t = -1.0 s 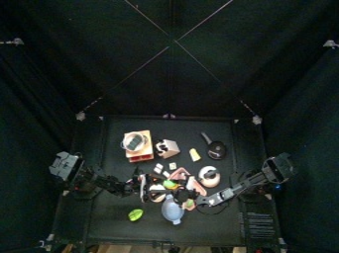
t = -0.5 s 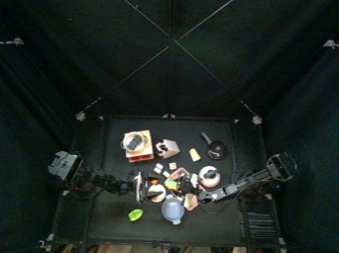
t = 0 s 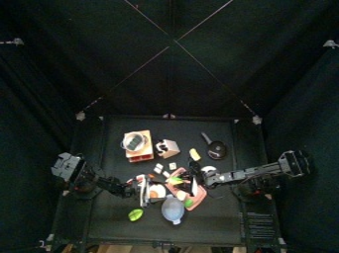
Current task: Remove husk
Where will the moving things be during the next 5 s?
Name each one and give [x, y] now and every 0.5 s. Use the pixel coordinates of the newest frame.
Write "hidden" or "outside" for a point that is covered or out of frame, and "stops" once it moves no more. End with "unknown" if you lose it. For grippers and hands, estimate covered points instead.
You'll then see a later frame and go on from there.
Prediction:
toy corn cob: [175, 181] [178, 191] [178, 190] [177, 189] [177, 188] [177, 187] [176, 187] [177, 189] stops
green corn husk leaf: [174, 179] [177, 189] [177, 187] [177, 187] [177, 186] [177, 185] [176, 184] [177, 187] stops
robot's left gripper: [161, 189] [162, 190] [167, 191] [168, 191] [168, 191] [168, 193] [168, 192] [167, 190] [169, 192] stops
robot's right gripper: [180, 184] [183, 190] [183, 189] [183, 189] [183, 189] [183, 189] [182, 189] [183, 192] stops

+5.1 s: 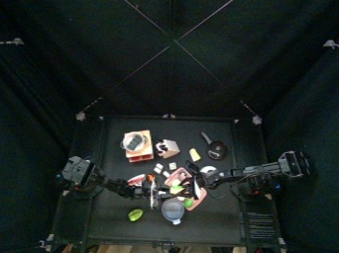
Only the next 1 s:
green corn husk leaf: [177, 187] [176, 184] [174, 177]
robot's left gripper: [170, 190] [170, 186] [169, 182]

